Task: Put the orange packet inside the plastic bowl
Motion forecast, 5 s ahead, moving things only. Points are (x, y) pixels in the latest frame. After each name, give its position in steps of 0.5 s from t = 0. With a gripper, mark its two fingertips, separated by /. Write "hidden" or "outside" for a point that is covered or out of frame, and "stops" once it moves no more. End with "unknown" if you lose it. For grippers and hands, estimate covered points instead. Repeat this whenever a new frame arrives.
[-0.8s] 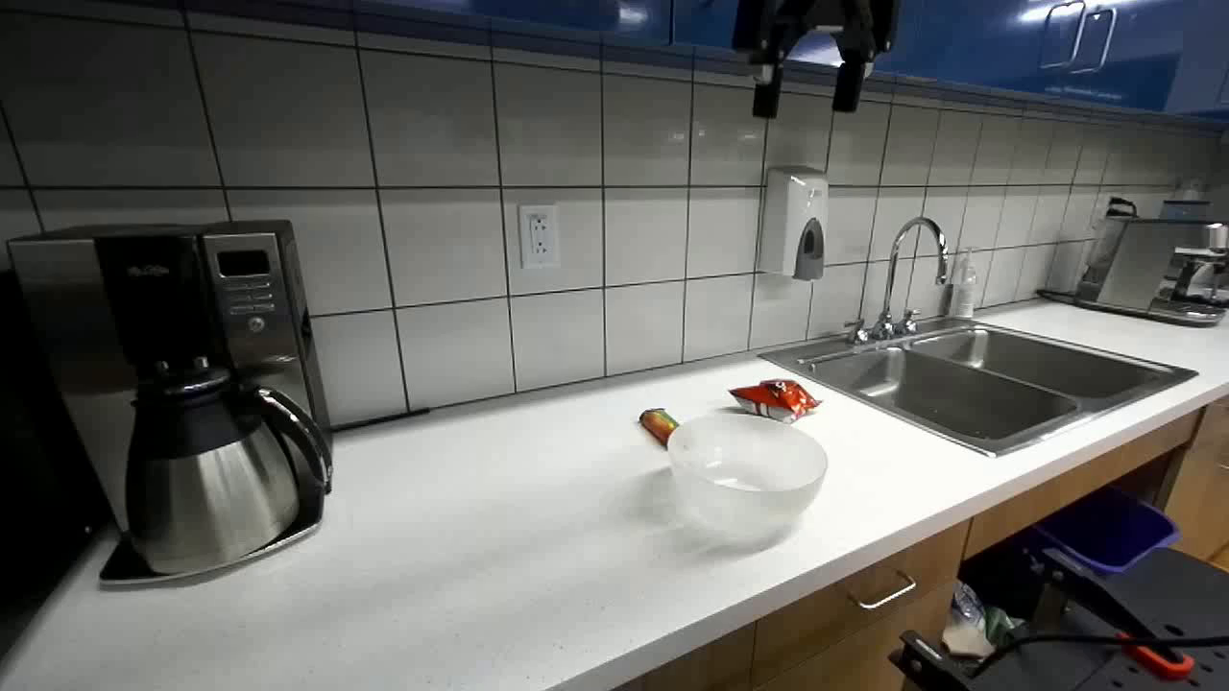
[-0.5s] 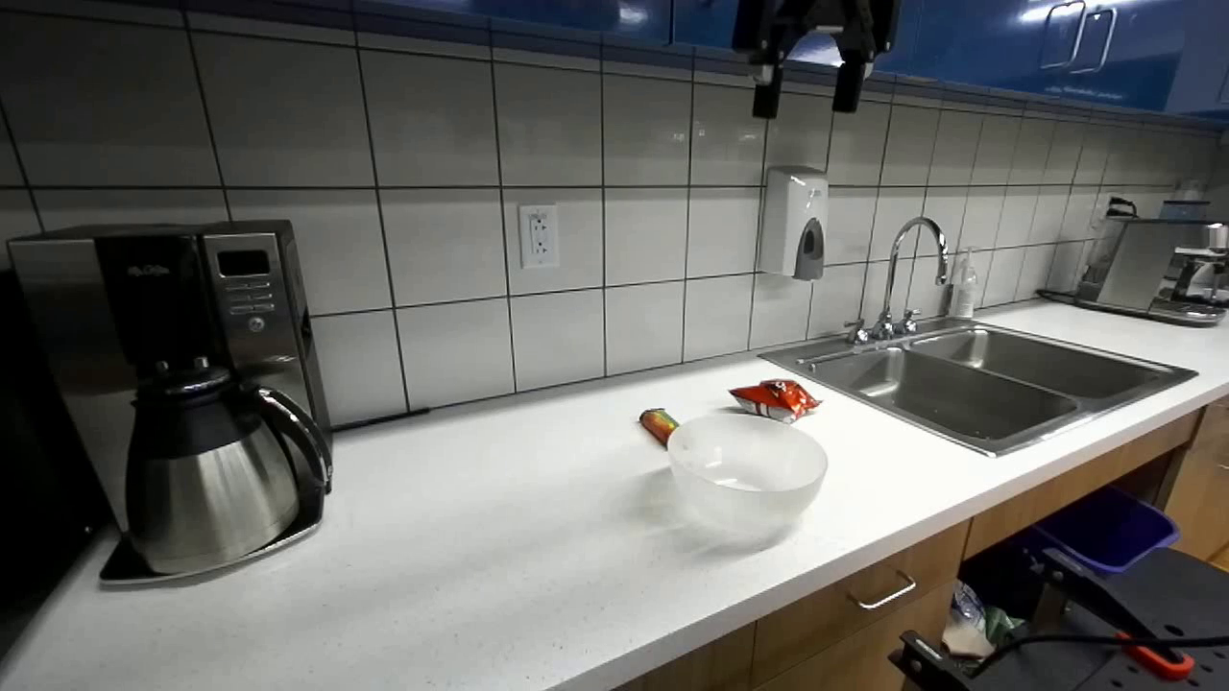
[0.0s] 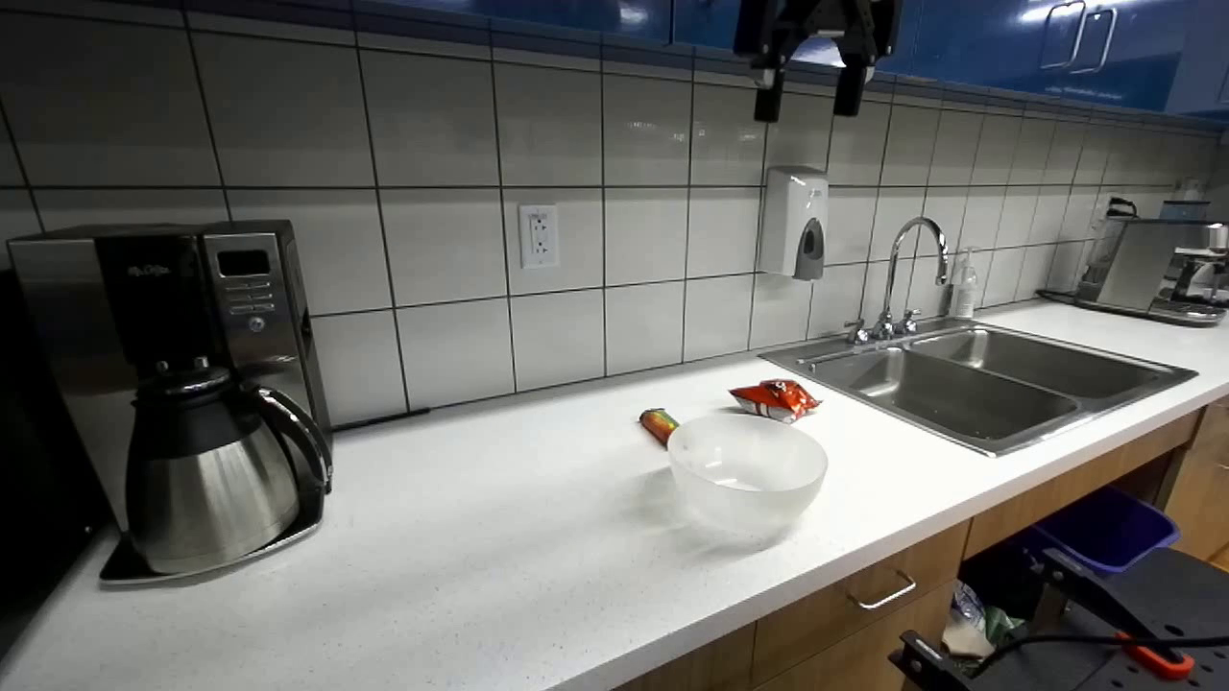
gripper: (839, 114)/(769, 121) (857, 154)/(787, 161) (851, 202)/(781, 207) (847, 250)/(780, 254) (852, 292)/(787, 294) (852, 322)/(790, 322) (850, 349)/(791, 348) (838, 371)/(784, 369) (825, 380)/(774, 378) (819, 388)/(771, 386) (800, 392)/(779, 392)

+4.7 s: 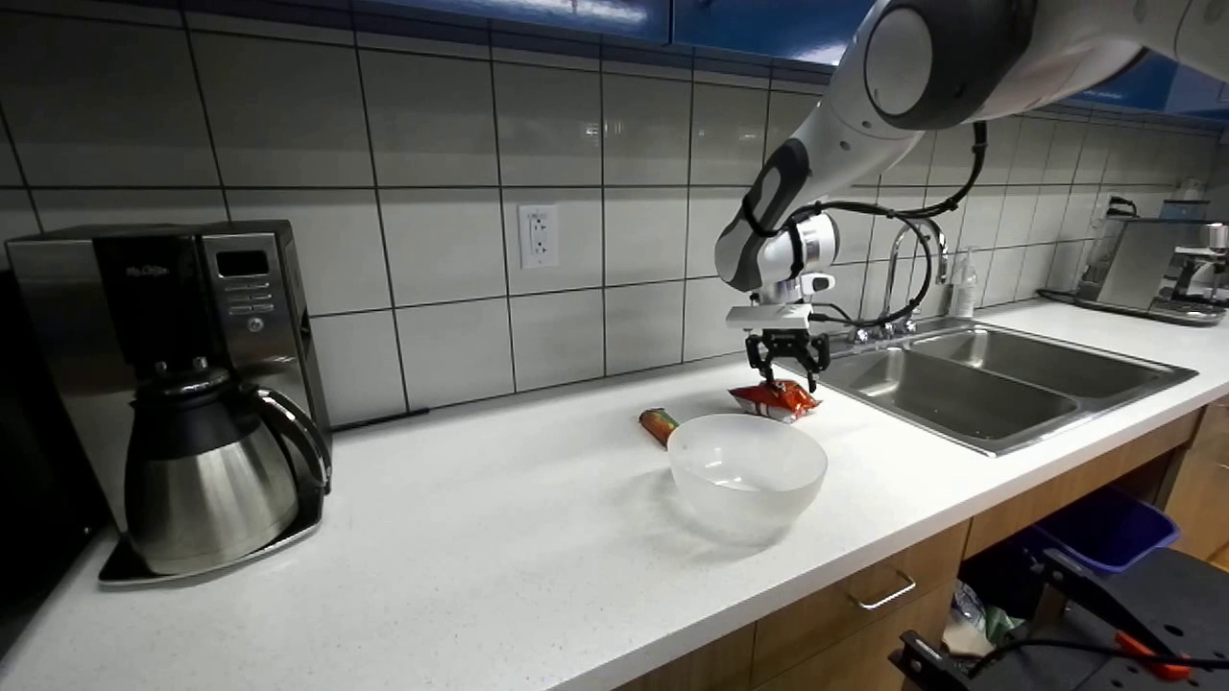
orange snack packet: (776, 399) (776, 390) (776, 382) (774, 370) (772, 358) (770, 349) (768, 360) (764, 387) (759, 418) (761, 447) (764, 476)
gripper: (814, 391)/(773, 390) (794, 392)/(782, 392) (788, 385)/(788, 385) (776, 331)/(775, 331) (773, 319)/(772, 319) (772, 336)/(772, 336) (768, 344)/(768, 344) (762, 368)/(762, 368) (756, 399)/(755, 399) (765, 429)/(764, 429) (778, 426)/(748, 430)

